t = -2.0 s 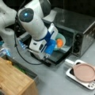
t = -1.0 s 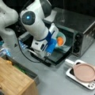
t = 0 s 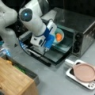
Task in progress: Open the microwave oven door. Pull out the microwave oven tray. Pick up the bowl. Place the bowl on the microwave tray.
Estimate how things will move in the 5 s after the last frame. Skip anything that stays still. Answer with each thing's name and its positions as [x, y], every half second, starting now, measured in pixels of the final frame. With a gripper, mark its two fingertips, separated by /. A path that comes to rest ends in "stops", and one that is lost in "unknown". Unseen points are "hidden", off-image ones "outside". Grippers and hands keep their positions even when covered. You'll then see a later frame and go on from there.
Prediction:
green bowl: [56, 37] [58, 37] [59, 37] [59, 39] [58, 39] stops
orange toy food: [59, 37] [60, 38] [62, 38] [62, 40] [61, 39] stops
gripper: [50, 43]/[51, 42] [53, 42]/[53, 41] [53, 43]/[54, 43] [53, 45]/[54, 44] [53, 45]/[54, 44] [51, 48]/[56, 41] [49, 45]/[55, 36] [47, 45]/[54, 36] [48, 46]/[54, 36] [48, 53]/[53, 42] [50, 57]/[55, 46]

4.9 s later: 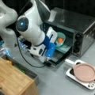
gripper: [49, 56]/[55, 45] [51, 59]/[56, 48] [52, 61]/[55, 50] [52, 63]/[56, 51] [53, 65]/[56, 53] [53, 65]/[56, 53] [53, 65]/[56, 53] [53, 65]/[56, 53] [53, 65]/[56, 53] [53, 66]/[56, 54] [54, 68]/[56, 56]

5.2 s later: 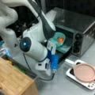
green bowl: [58, 40] [58, 40] [58, 40] [58, 40] [58, 40] [58, 39] [59, 38] [60, 37] [61, 35] stops
orange toy food: [61, 40] [61, 40] [61, 40] [61, 40] [61, 40] [61, 39] [61, 38] [63, 36] [64, 35] hidden hidden
glass oven door: [49, 50] [49, 50] [49, 50] [49, 49] [49, 48] [49, 45] [50, 41] [52, 38] [54, 36] [55, 36] [54, 36]
metal oven tray: [57, 42] [57, 42] [57, 42] [57, 42] [57, 42] [57, 42] [58, 41] [59, 39] [60, 38] hidden hidden
steel toaster oven: [68, 31] [68, 31] [68, 31] [68, 31] [68, 31] [68, 31] [68, 31] [67, 31] [67, 31] [67, 31] [66, 31]
gripper: [53, 68]/[56, 56] [53, 65]/[55, 53] [54, 65]/[56, 54] [56, 63]/[57, 52] [54, 58]/[56, 47] [55, 54]/[57, 43] [57, 47]/[60, 35] [58, 42]/[61, 30] [58, 40]/[61, 27] [60, 37]/[64, 25] [59, 36]/[63, 24]

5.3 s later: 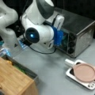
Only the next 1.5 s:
gripper: [56, 37]/[61, 26] [63, 38]/[70, 27] [67, 34]/[76, 26] [62, 29]/[72, 20]

